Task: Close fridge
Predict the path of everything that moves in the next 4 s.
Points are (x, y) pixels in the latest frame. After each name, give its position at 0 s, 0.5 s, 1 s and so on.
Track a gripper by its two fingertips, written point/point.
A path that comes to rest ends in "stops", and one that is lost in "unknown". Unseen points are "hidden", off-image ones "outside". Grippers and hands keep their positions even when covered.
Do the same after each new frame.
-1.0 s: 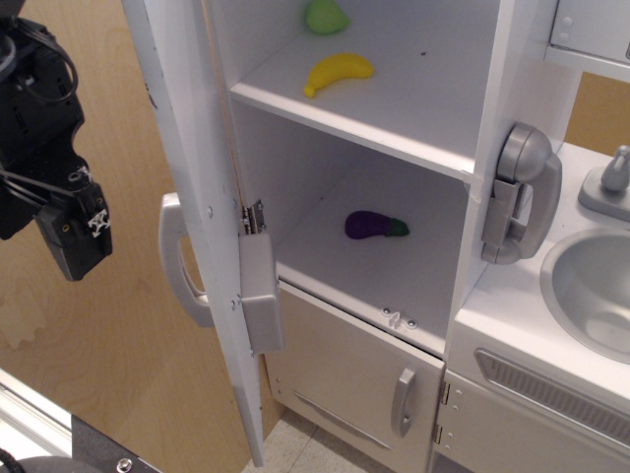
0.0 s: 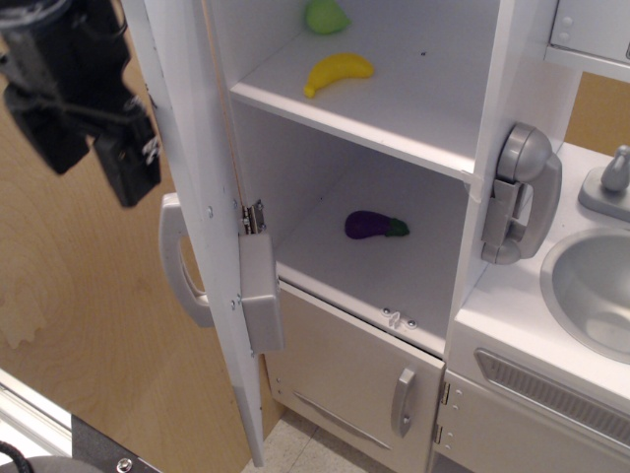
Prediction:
white fridge door with grey handle: (210, 197) (251, 205) (288, 202) (302, 193) (316, 183) (335, 176) (346, 171) (351, 168) (353, 167)
black robot gripper: (61, 172)/(129, 205) (119, 175)/(190, 210) (188, 187)/(261, 220) (214, 154)/(286, 181) (239, 121)/(312, 143) (259, 88)/(333, 103) (269, 70)/(344, 82) (272, 66)/(347, 76) (275, 62)/(348, 71)

